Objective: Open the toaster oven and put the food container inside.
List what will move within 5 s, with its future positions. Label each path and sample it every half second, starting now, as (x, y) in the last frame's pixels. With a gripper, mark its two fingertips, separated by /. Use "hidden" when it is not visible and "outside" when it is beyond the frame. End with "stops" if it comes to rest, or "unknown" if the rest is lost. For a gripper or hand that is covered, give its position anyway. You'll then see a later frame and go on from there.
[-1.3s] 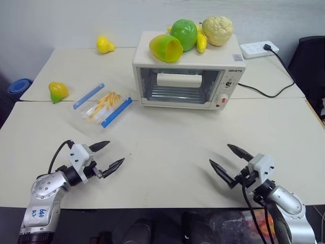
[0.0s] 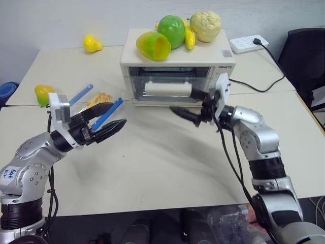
glass toaster oven door with white handle: (169, 90) (165, 114) (168, 123) (168, 125) (176, 125) (167, 125) (166, 124) (174, 125) (166, 125) (168, 124) (170, 124)
clear food container with blue clips and fries: (91, 109) (90, 109) (94, 108) (94, 108) (105, 106) (92, 108) (83, 109) (97, 115) (162, 108) (166, 109) (169, 109)
left gripper: (113, 104)/(126, 119) (129, 97)/(133, 101) (141, 122)/(142, 123) (110, 127)/(119, 132) (49, 142)/(51, 145) (83, 113)/(84, 116) (66, 119)/(67, 121) (73, 114)/(73, 116) (137, 105)/(137, 108) (142, 113)/(142, 115) (147, 120)/(148, 122)
right gripper: (182, 89)/(169, 107) (179, 121)/(171, 141) (221, 137)/(206, 156) (226, 122)/(209, 144) (199, 127)/(186, 154) (200, 132)/(187, 157) (203, 136)/(189, 160) (208, 141)/(194, 163) (215, 142)/(199, 162) (199, 137)/(189, 150) (182, 132)/(179, 137)

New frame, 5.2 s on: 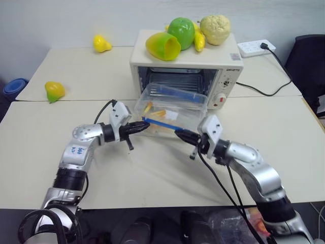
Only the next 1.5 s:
glass toaster oven door with white handle: (171, 124) (167, 124) stops
clear food container with blue clips and fries: (171, 109) (168, 87) (165, 84) (167, 84)
left gripper: (149, 123)/(150, 125) (148, 101)/(149, 104) (128, 108)/(130, 118) (105, 121)/(108, 142)
right gripper: (176, 130)/(175, 132) (181, 107)/(180, 109) (192, 121)/(191, 123) (209, 141)/(208, 143)

